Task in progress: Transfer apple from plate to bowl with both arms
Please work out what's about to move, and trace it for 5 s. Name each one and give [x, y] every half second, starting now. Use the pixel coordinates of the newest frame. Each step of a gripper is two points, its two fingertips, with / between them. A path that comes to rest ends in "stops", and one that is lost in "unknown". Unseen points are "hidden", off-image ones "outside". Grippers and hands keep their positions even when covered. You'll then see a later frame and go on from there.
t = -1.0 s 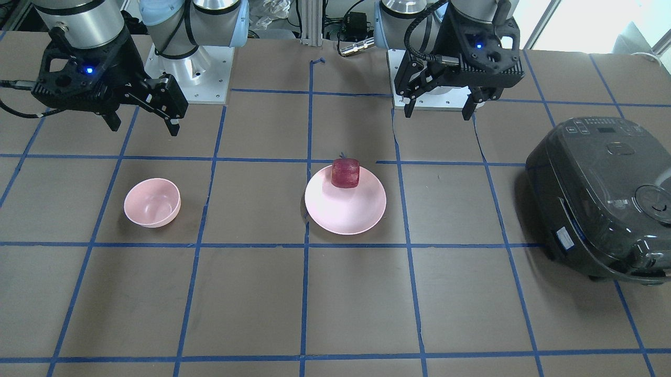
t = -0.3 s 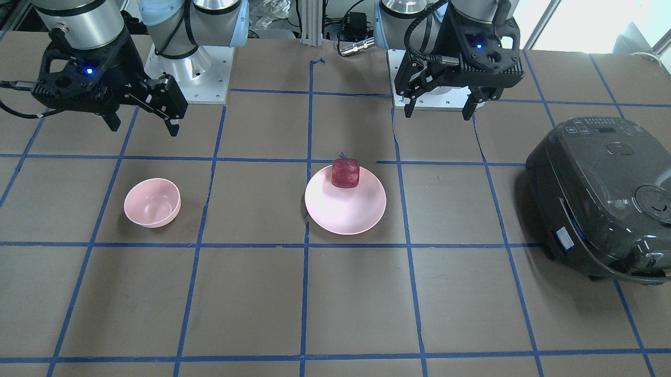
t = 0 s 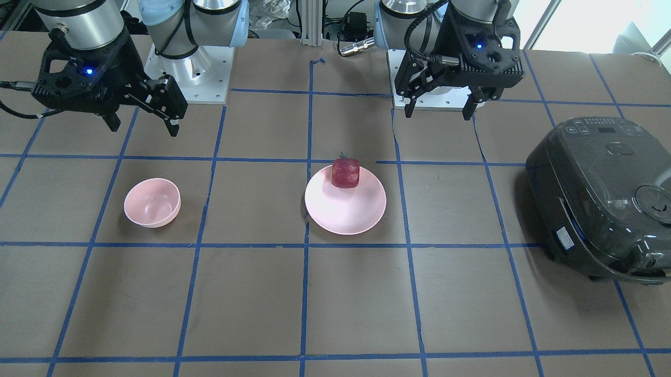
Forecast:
red apple: [346, 173] [346, 173] [346, 173] [346, 173] [346, 173] [344, 176] [343, 180] [341, 183] [342, 186] stops
small pink bowl: [152, 202] [152, 202] [152, 202] [152, 202] [152, 202] [152, 202] [152, 202] [152, 202] [177, 200] [203, 198] [231, 195]
robot's left gripper: [465, 116]/[411, 115] [467, 115]/[414, 114] [434, 144]/[386, 145] [378, 164]/[339, 166] [365, 172]/[329, 174] [364, 175]/[331, 177] [360, 178]/[333, 179] [357, 185]/[328, 186] [359, 185]/[327, 187] [363, 187]/[331, 191] [362, 187]/[330, 192]
robot's right gripper: [174, 134]/[120, 130] [172, 135]/[118, 131] [168, 136]/[114, 131] [162, 140]/[108, 134] [128, 158]/[76, 153] [110, 176]/[66, 173] [141, 196]/[103, 194] [153, 206]/[120, 203] [144, 207]/[141, 207] [169, 201]/[167, 201] [217, 195]/[216, 195]

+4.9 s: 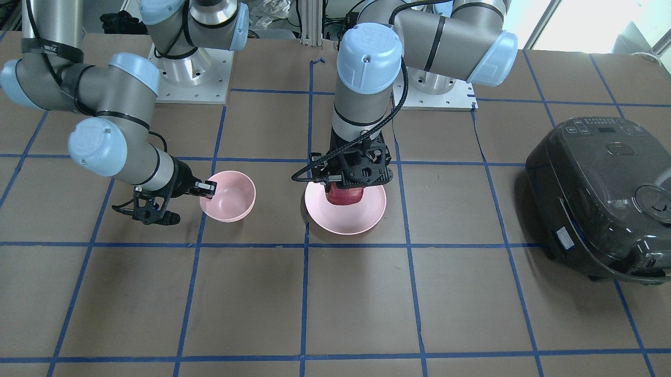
red apple: [344, 190] [339, 190] [334, 191] [332, 191] [310, 189] [284, 188] [265, 189] [266, 194] [264, 198] stops
small pink bowl: [228, 196] [244, 193] [259, 191] [262, 195] stops
robot's left gripper: [363, 187]/[331, 192] [357, 187]/[326, 194] [351, 187]/[321, 195] [349, 187]/[319, 195] [338, 184]/[309, 194] [292, 182]/[264, 194] [277, 185]/[250, 195] [279, 189]/[253, 200] [286, 188]/[250, 199] [315, 175]/[272, 180] [382, 137]/[333, 133]
robot's right gripper: [209, 196]/[207, 195] [236, 189]/[235, 189] [245, 191]/[243, 191] [249, 194]/[244, 194] [245, 206]/[214, 205] [204, 191]/[163, 190] [184, 177]/[139, 175] [179, 175]/[132, 172] [177, 174]/[130, 172] [173, 171]/[126, 168] [173, 161]/[123, 158]

